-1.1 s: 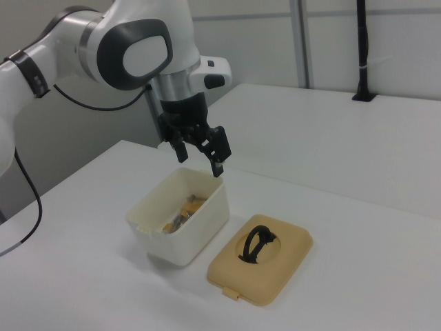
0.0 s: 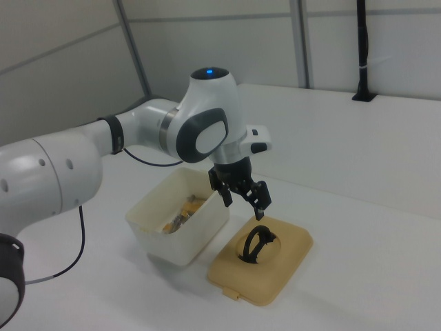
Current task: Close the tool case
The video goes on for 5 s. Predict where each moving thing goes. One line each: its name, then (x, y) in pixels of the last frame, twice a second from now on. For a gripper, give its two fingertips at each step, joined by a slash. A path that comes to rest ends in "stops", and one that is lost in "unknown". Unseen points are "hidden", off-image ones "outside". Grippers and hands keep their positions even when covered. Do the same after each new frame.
tan lid with black handle: (260, 258) (260, 258) (260, 258) (261, 257) (262, 255) (256, 241) (239, 226) (216, 212) (194, 200) (186, 199) (179, 198)
gripper: (260, 218)/(231, 206) (260, 229)/(232, 218) (262, 238)/(235, 228) (260, 243)/(243, 236) (255, 240)/(252, 239) (256, 222)/(253, 221) (238, 203)/(234, 202) (211, 188)/(208, 187) (186, 182)/(183, 181) (172, 180)/(169, 179) (171, 182)/(168, 181)

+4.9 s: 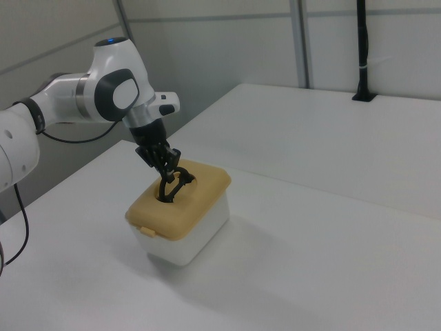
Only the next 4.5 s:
gripper: (172, 181)/(169, 181) (166, 180)/(163, 179) (171, 184)/(162, 181) (176, 180)/(153, 173) (167, 173)/(142, 167) (179, 170)/(149, 165) (206, 185)/(172, 178) (214, 193)/(180, 185) stops

